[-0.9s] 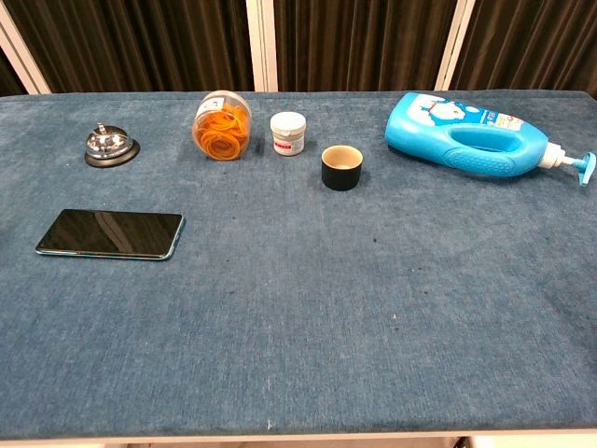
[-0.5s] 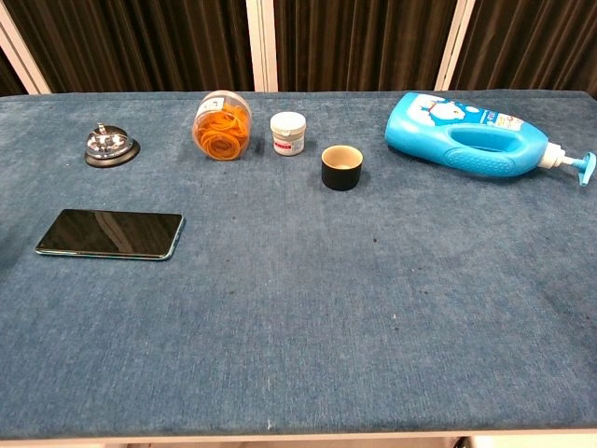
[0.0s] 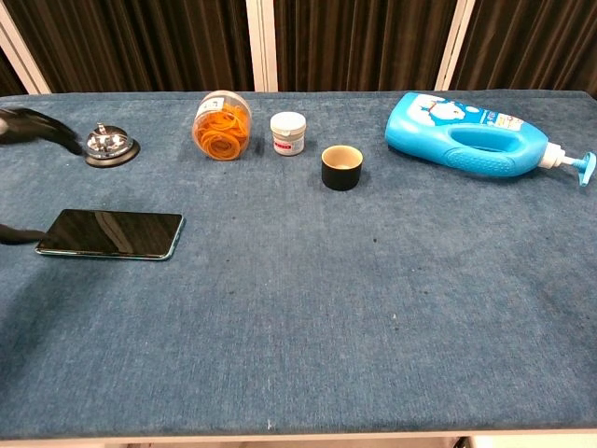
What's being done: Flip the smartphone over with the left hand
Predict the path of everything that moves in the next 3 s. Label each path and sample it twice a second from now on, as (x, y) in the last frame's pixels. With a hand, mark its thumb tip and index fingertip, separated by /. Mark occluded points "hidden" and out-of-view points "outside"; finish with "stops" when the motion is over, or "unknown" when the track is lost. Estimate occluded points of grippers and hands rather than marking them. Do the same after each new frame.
light blue smartphone: (111, 234) (111, 234) (111, 234) (110, 229) (103, 235) (128, 234) (129, 238)
left robot hand: (47, 235)/(82, 153) (96, 259)/(120, 197) (109, 260)/(126, 210) (103, 248)/(126, 214) (95, 238)/(114, 214) (108, 224)/(147, 185) outside

